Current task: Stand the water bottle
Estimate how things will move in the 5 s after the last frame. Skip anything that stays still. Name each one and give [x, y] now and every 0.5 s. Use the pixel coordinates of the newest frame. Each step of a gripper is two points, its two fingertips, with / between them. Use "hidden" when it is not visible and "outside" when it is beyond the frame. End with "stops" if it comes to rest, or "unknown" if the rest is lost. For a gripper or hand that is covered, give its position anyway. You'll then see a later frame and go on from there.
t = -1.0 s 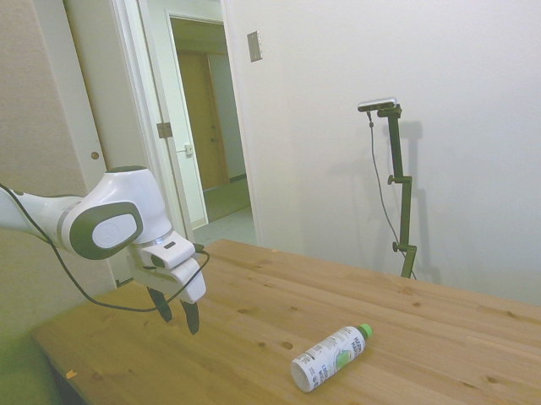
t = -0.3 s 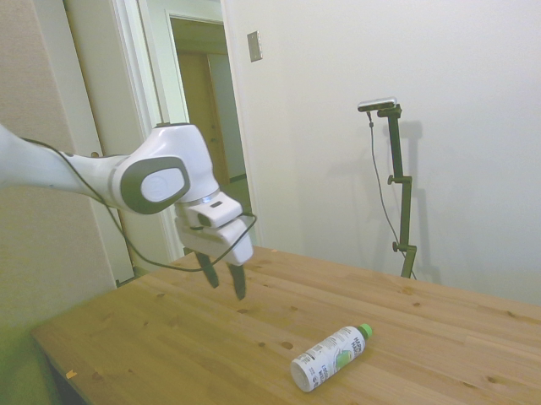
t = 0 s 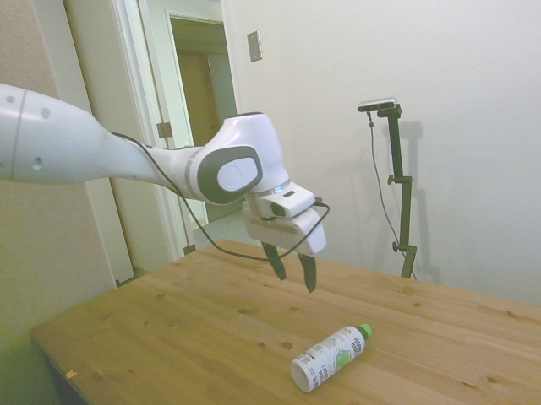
white bottle with green cap: [330, 357] [330, 357] [330, 357] [330, 357] [327, 356] [323, 354] [298, 315] [267, 273] [273, 252] [294, 242] [320, 242]
gripper: [300, 287]/[274, 276] [354, 310]/[326, 298] [377, 332]/[348, 319] [376, 344]/[348, 331] [371, 343]/[344, 330] [366, 340]/[347, 331] [326, 284]/[319, 282] [289, 243]/[285, 242] [287, 220]/[283, 219] [301, 212]/[297, 210] [327, 210]/[323, 209]

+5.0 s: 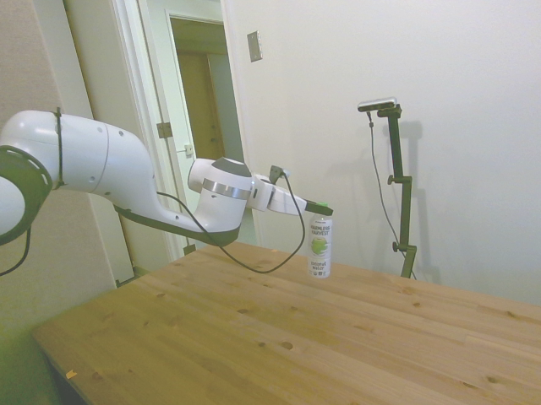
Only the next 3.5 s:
white bottle with green cap: [320, 242] [328, 252] [334, 261] [335, 265] [334, 267] stops
gripper: [327, 210]/[323, 209] [338, 224]/[335, 222] [342, 229]/[338, 227] [344, 233]/[340, 231] [344, 233]/[341, 231] [345, 230]/[336, 223] [313, 235]/[301, 227] [271, 266]/[255, 259]

